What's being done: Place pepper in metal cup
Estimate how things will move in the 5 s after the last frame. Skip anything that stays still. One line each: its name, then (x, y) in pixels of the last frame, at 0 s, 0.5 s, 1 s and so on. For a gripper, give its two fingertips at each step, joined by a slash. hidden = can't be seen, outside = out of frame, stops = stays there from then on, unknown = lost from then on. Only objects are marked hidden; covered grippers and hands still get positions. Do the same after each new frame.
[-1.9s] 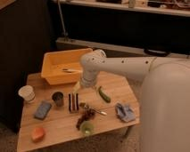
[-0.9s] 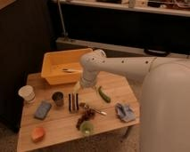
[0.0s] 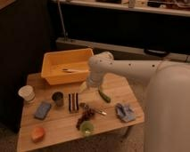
green pepper: (104, 95) (104, 95) (104, 95) (103, 95) (100, 96) (95, 92) (86, 84) (71, 78) (63, 81) (58, 83) (57, 86)
robot's right gripper: (80, 92)/(98, 90) (89, 91)/(106, 88) (90, 96)/(105, 92) (92, 98)/(103, 96) (96, 98)/(100, 97) (93, 93)/(97, 93) (84, 83)/(89, 82) (69, 80)/(73, 78) (60, 83)/(63, 81) (55, 86)/(58, 83) (54, 89)/(57, 86)

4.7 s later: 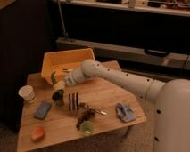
green pepper: (57, 84) (57, 87) (56, 88) (56, 89) (55, 89) (55, 89) (54, 89) (54, 89) (54, 90) (54, 91) (55, 92)
robot's right gripper: (54, 87)/(58, 84) (54, 89)/(57, 86) (53, 91)/(56, 88) (53, 91)/(56, 88) (52, 91)/(55, 88) (51, 92)/(54, 88) (51, 91)/(54, 88) (51, 92)/(54, 89) (51, 92)/(53, 89) (51, 94)/(54, 91) (50, 96)/(56, 89)

